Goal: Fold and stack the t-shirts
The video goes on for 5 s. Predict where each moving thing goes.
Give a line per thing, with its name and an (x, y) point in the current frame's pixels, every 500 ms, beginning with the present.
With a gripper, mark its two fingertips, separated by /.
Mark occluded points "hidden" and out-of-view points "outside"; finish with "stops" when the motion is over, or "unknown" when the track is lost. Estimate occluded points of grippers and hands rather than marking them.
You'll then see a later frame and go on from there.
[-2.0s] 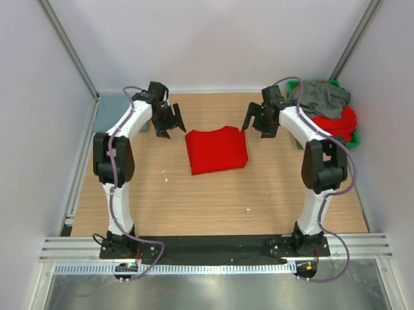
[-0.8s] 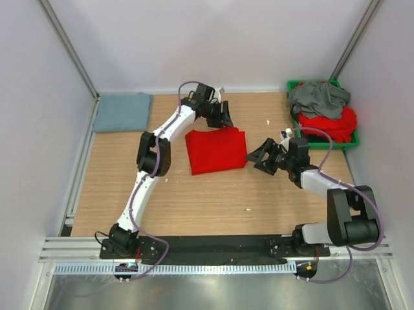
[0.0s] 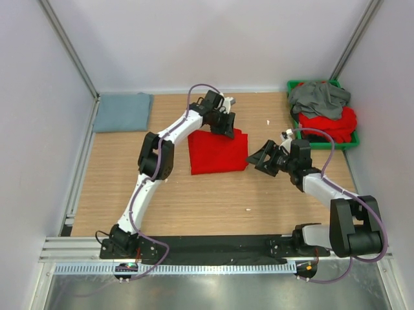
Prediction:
folded red t-shirt: (218, 152) (218, 152) (217, 150) (213, 146) (210, 143) (210, 143) (212, 145) (212, 145) (212, 145) (215, 145) (197, 130)
robot's left gripper: (227, 136)/(234, 138) (226, 135)/(230, 137) (225, 130)/(225, 130) (216, 122)/(216, 122) (205, 128)/(207, 129) (205, 128)/(206, 129) (195, 127)/(208, 130) (171, 121)/(191, 119) (178, 153)/(193, 142) (191, 145)/(191, 145) (180, 116)/(180, 116)
robot's right gripper: (246, 159)/(256, 166) (246, 162)/(255, 169) (246, 164)/(255, 171) (245, 164)/(255, 170) (242, 136)/(247, 140) (233, 141)/(234, 142) (234, 137)/(242, 142) (245, 139)/(262, 143) (240, 188)/(256, 191) stops

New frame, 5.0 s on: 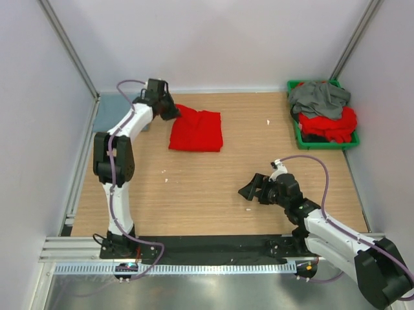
folded red t-shirt: (196, 130) (172, 121) (140, 105) (137, 97) (128, 97) (125, 106) stops
robot's left gripper: (180, 116)/(180, 116) (160, 104)/(160, 104) (130, 86)/(130, 86) (128, 79)/(128, 79) (110, 80)/(110, 79) (95, 88)/(101, 82) (90, 92)/(104, 79) (117, 94)/(132, 82) (137, 139)/(157, 130) (126, 176)/(147, 169) (122, 169)/(142, 162)

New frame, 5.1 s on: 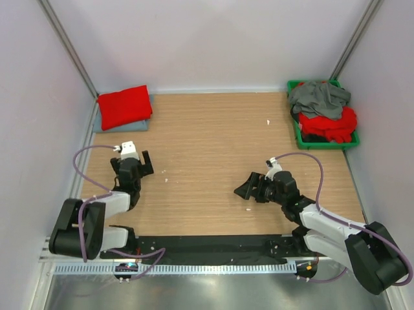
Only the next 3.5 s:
robot's left gripper: (125, 165)/(145, 161) (127, 155)/(148, 152) stops
robot's right gripper: (235, 191)/(249, 193) (234, 191)/(248, 192) (235, 191)/(249, 193) (271, 153)/(292, 162) (280, 162)/(302, 164) (292, 153)/(314, 160) (283, 151)/(304, 155) (281, 151)/(303, 155)

